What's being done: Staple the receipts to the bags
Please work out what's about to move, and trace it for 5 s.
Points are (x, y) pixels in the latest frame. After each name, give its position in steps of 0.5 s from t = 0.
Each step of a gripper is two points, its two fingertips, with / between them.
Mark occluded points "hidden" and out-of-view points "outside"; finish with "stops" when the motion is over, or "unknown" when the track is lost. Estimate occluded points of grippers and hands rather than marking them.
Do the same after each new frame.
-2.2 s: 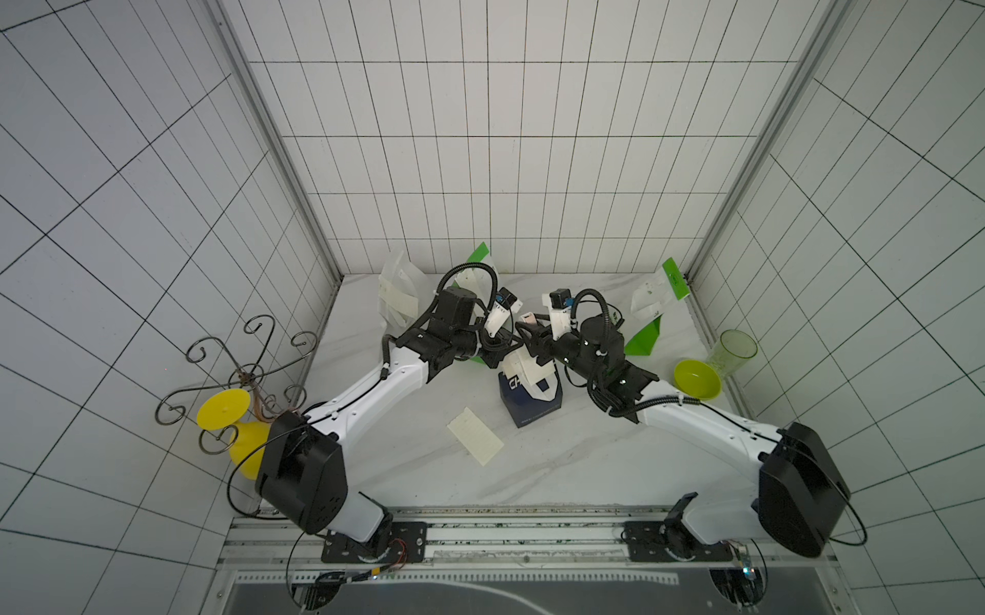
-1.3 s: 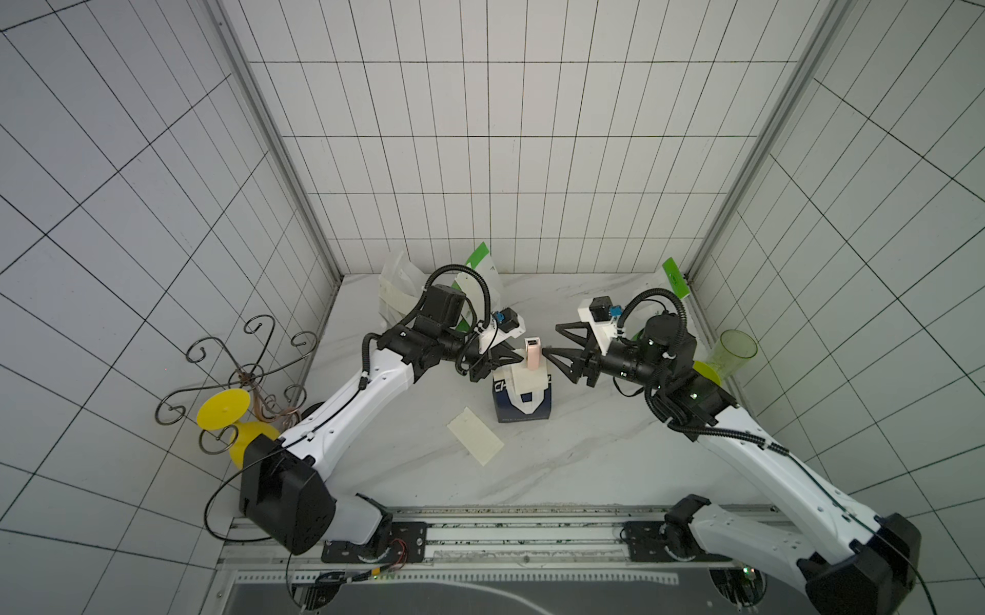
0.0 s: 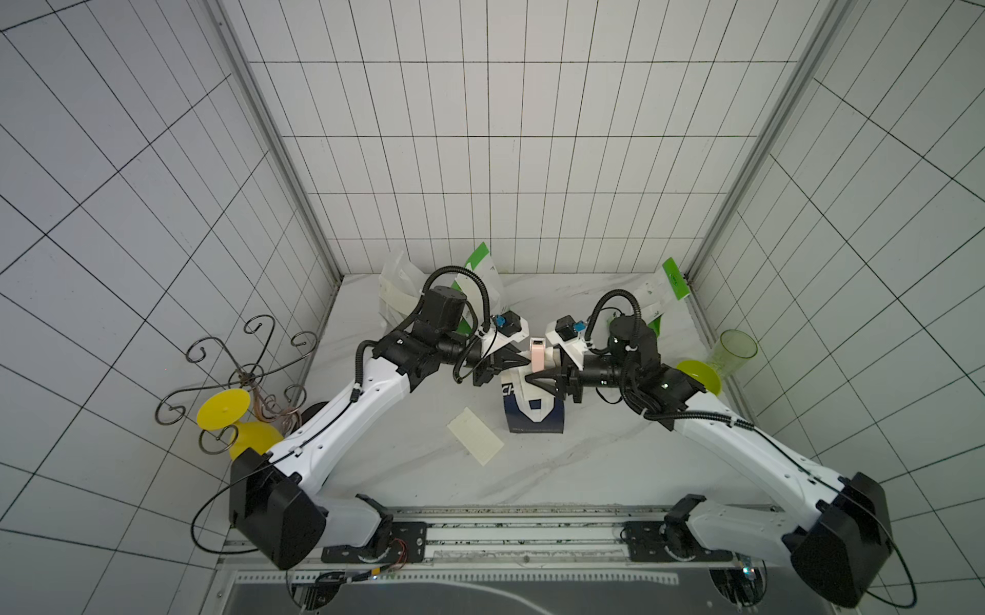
navy and white bag: (532, 398) (539, 375) (542, 378) (545, 365) (537, 311) stops
pink stapler: (537, 355) (543, 334) (551, 326) (574, 309) (605, 306) (583, 371) (589, 423) stops
paper receipt: (536, 387) (545, 358) (545, 358) (551, 342) (548, 283) stops
robot's left gripper: (529, 361)/(529, 363) (531, 341)/(532, 343) (538, 341)/(539, 342) (539, 336)/(540, 338) (538, 280)/(539, 281) (531, 266)/(559, 280) (488, 249)/(530, 267) (469, 271)/(510, 287) (468, 298)/(507, 315) stops
robot's right gripper: (526, 376)/(530, 360) (550, 332)/(563, 316) (539, 323)/(548, 317) (561, 300)/(572, 297) (594, 298)/(605, 298) (573, 361)/(582, 360) (582, 416)/(592, 416) (585, 385)/(608, 385) (681, 289)/(708, 302) (674, 280)/(688, 287) (675, 281)/(676, 282)

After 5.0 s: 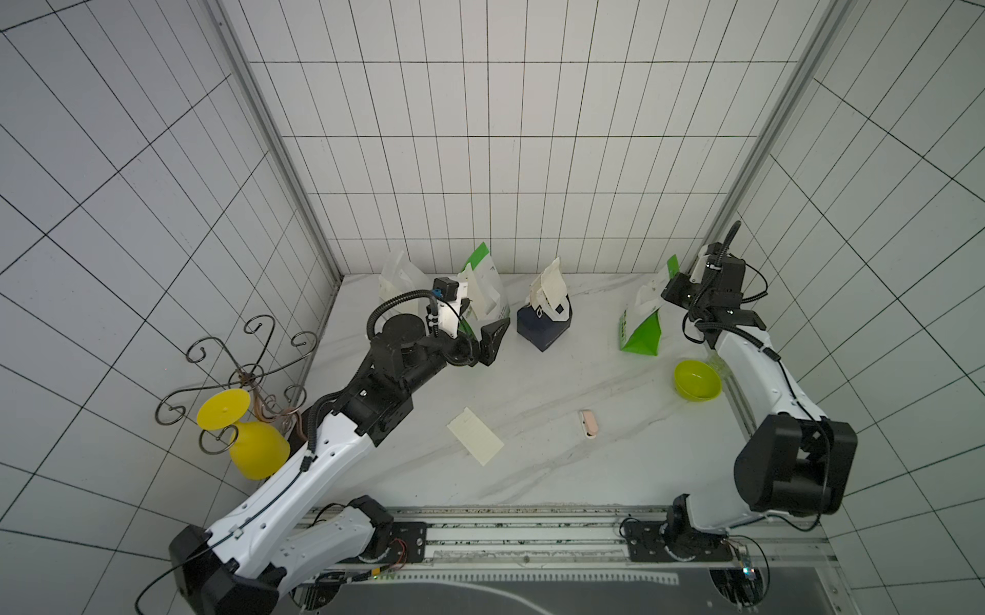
green and white bag: (648, 311) (634, 308) (604, 327) (570, 351) (541, 371) (527, 374) stops
paper receipt: (476, 437) (476, 437) (476, 437) (476, 437) (476, 437) (476, 437) (476, 437) (476, 436) (476, 435) (476, 434) (461, 459)
robot's left gripper: (469, 302)/(507, 320) (465, 304)/(504, 322) (457, 308)/(496, 327) (449, 311)/(489, 331) (443, 315)/(484, 335) (438, 316)/(480, 336) (431, 315)/(474, 336) (420, 314)/(465, 335) (392, 315)/(441, 331) (367, 320)/(418, 334) (368, 322)/(419, 336)
robot's right gripper: (675, 281)/(676, 282) (660, 282)/(662, 283) (626, 325)/(627, 325) (594, 319)/(595, 318) (546, 344)/(546, 343) (528, 344)/(529, 342) (542, 306)/(555, 286) (520, 358)/(535, 341) (459, 460)/(471, 438) (462, 441)/(478, 425) (445, 468)/(459, 451)

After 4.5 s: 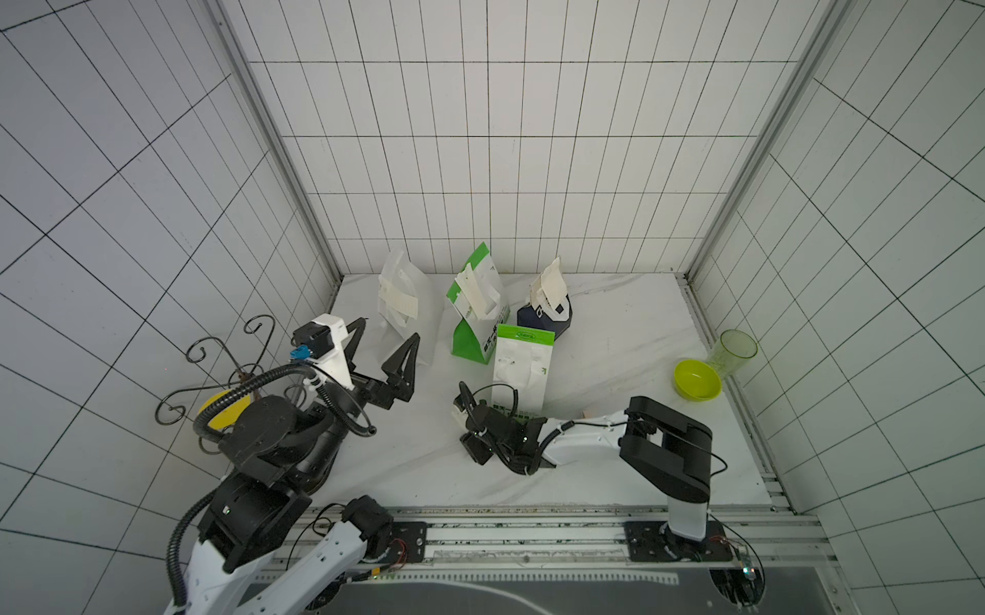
paper receipt: (476, 434) (461, 459) (460, 461) (460, 460) (464, 451) (491, 415) (516, 397) (514, 395) (506, 386) (512, 403) (511, 403)
robot's left gripper: (367, 320)/(418, 334) (368, 322)/(419, 336) (365, 321)/(416, 335) (364, 321)/(416, 335) (365, 321)/(417, 335) (419, 335)/(459, 357) (483, 356)/(501, 375) (498, 366)/(499, 367) (496, 361)/(497, 362) (504, 376)/(505, 377) (504, 376)/(504, 377)
robot's right gripper: (462, 441)/(478, 425) (445, 468)/(459, 451) (443, 445)/(457, 429) (444, 444)/(454, 432) (446, 440)/(447, 439) (497, 377)/(498, 375) (514, 366)/(516, 365) (512, 363)/(514, 362) (523, 375)/(543, 352) (517, 399)/(526, 378) (519, 383)/(520, 379)

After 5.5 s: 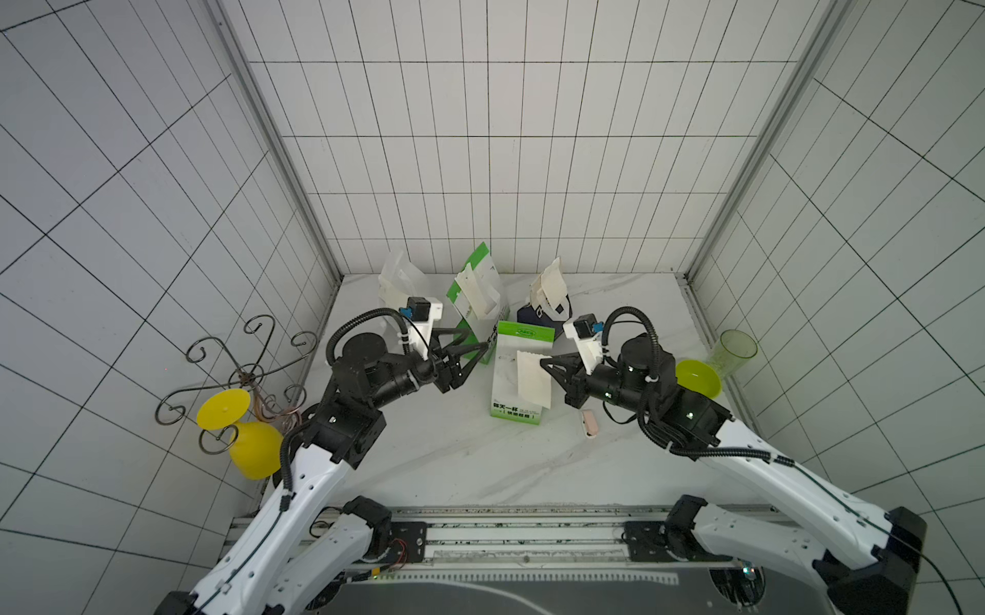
paper receipt: (534, 380) (543, 375) (539, 361) (542, 355) (537, 363) (536, 359) (536, 356) (537, 352) (532, 339) (531, 343) (531, 349)
robot's left gripper: (469, 332)/(487, 346) (485, 299)/(502, 308) (518, 305)/(527, 316) (527, 329)/(533, 340) (525, 335)/(532, 346) (525, 334)/(531, 343) (526, 337)/(527, 338) (525, 336)/(526, 337) (519, 325)/(520, 326) (521, 333)/(522, 334) (519, 336)/(520, 336)
robot's right gripper: (540, 362)/(541, 362) (547, 357)/(548, 356) (544, 342)/(545, 341) (549, 335)/(549, 335) (544, 343)/(545, 342) (542, 335)/(542, 334) (541, 335)/(542, 335) (541, 330)/(542, 330) (561, 316)/(585, 309) (576, 397)/(601, 395) (579, 428)/(602, 425)

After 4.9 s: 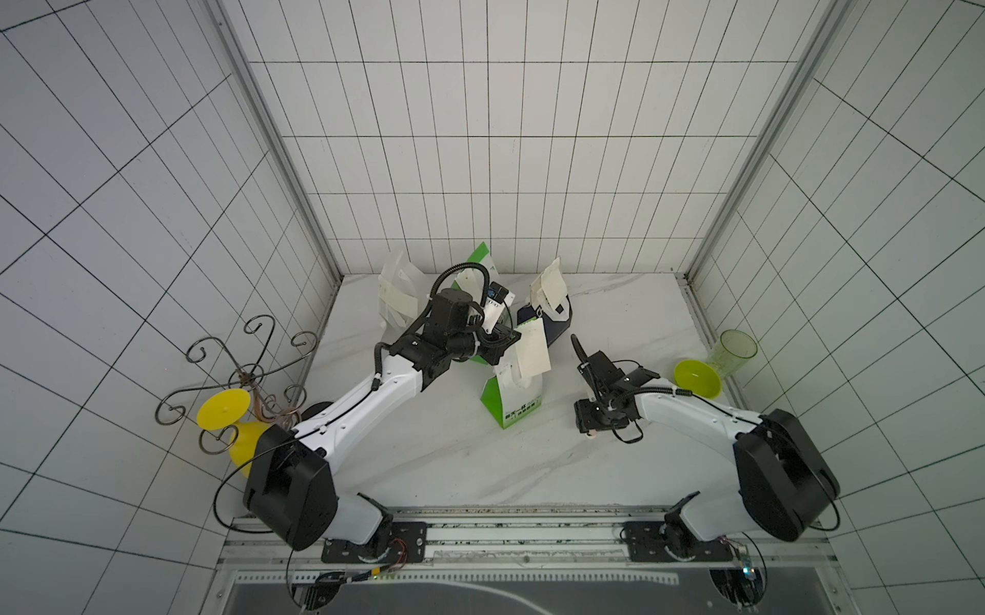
pink stapler: (589, 423) (589, 423) (591, 387) (576, 344) (547, 313) (538, 310) (533, 316) (530, 320) (527, 324) (530, 337) (540, 355)
green and white bag: (514, 378) (514, 378) (514, 378) (520, 380) (531, 382) (535, 386) (529, 386) (519, 382) (516, 372) (521, 375) (527, 388)
paper receipt: (531, 349) (531, 349) (531, 349) (535, 350) (542, 352) (543, 355) (539, 358) (530, 361) (525, 361) (529, 370) (536, 387)
robot's left gripper: (519, 336)/(520, 336) (519, 336)/(520, 337) (519, 336)/(520, 337) (519, 335)/(520, 336) (524, 330)/(525, 331) (526, 332)/(527, 332) (523, 333)/(524, 333) (519, 338)/(520, 339) (516, 329)/(517, 330) (525, 350)/(525, 351) (533, 368)/(533, 370)
robot's right gripper: (578, 424)/(602, 422) (582, 424)/(597, 422) (584, 394)/(594, 393) (552, 319)/(561, 315) (531, 302)/(540, 298) (524, 304)/(533, 300) (521, 310)/(531, 306) (517, 322)/(529, 317) (524, 340)/(545, 329) (542, 358)/(560, 337) (537, 377)/(548, 348)

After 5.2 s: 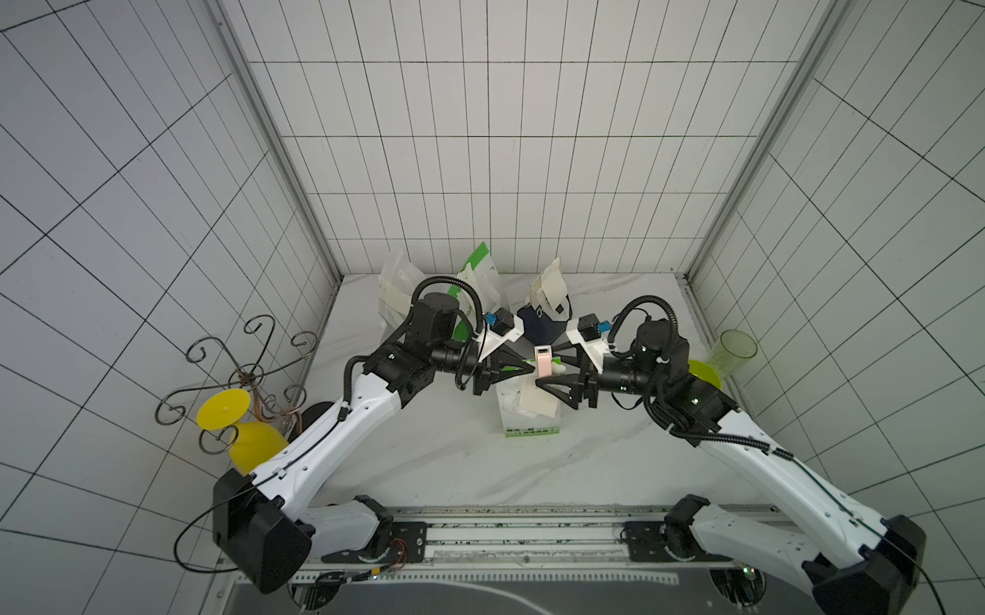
pink stapler: (543, 363) (543, 357) (553, 348) (565, 338) (575, 331) (602, 319) (644, 312) (646, 335) (616, 375) (588, 429) (588, 435)
green and white bag: (529, 394) (532, 394) (541, 391) (549, 385) (549, 380) (554, 372) (575, 352) (595, 334) stops
paper receipt: (539, 394) (541, 389) (552, 384) (562, 377) (563, 370) (569, 359) (591, 337) (610, 316) stops
robot's left gripper: (533, 368)/(533, 369) (533, 367)/(534, 369) (536, 359)/(536, 361) (549, 350)/(550, 351) (554, 349)/(555, 350) (561, 347)/(562, 348) (585, 311)/(586, 312) (601, 301)/(615, 314) (541, 270)/(575, 301) (458, 317)/(498, 341) (422, 327)/(466, 342)
robot's right gripper: (536, 381)/(544, 353) (539, 372)/(541, 364) (550, 357)/(565, 327) (550, 333)/(576, 315) (554, 330)/(568, 322) (587, 307)/(599, 304) (637, 302)/(650, 304) (645, 315)/(658, 317) (604, 363)/(614, 362) (579, 425)/(589, 424) (569, 411)/(601, 408)

